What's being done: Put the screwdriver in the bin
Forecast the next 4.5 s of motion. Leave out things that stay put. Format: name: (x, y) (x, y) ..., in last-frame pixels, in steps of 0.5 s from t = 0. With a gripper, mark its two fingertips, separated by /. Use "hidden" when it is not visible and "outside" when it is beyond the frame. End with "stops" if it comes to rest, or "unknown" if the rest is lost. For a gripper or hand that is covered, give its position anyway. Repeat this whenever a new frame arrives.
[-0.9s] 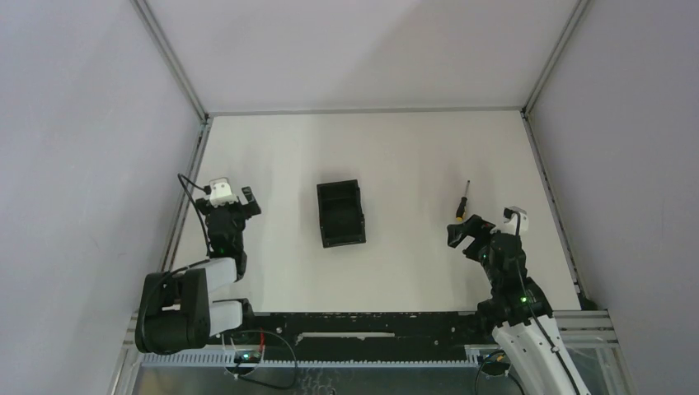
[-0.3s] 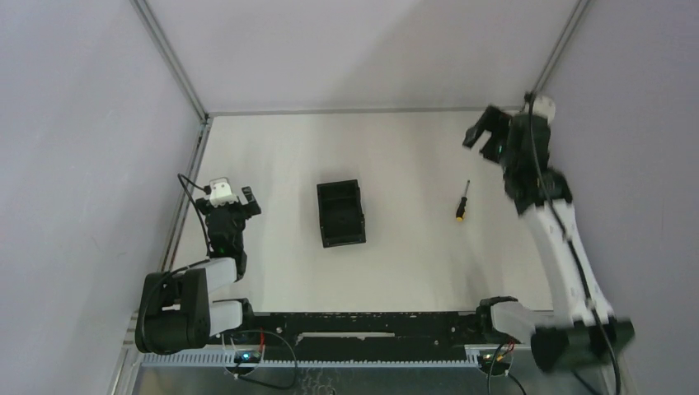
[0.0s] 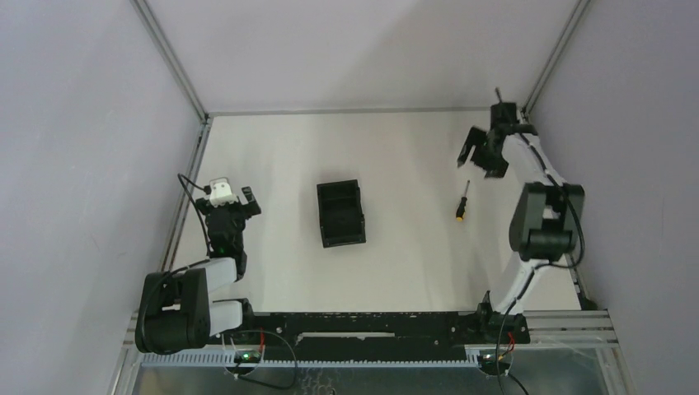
black and yellow screwdriver: (463, 202) (462, 202) (468, 185) (429, 191) (359, 208) (344, 214) (346, 219) stops
right gripper: (459, 165)/(485, 177) (457, 191)/(470, 196) (464, 185)/(471, 187) (424, 192)/(432, 191) (355, 206)/(362, 203) (337, 211)/(347, 207) (335, 212)/(350, 206) (350, 205)/(369, 198) (399, 227)/(418, 225) (416, 238)/(435, 240)

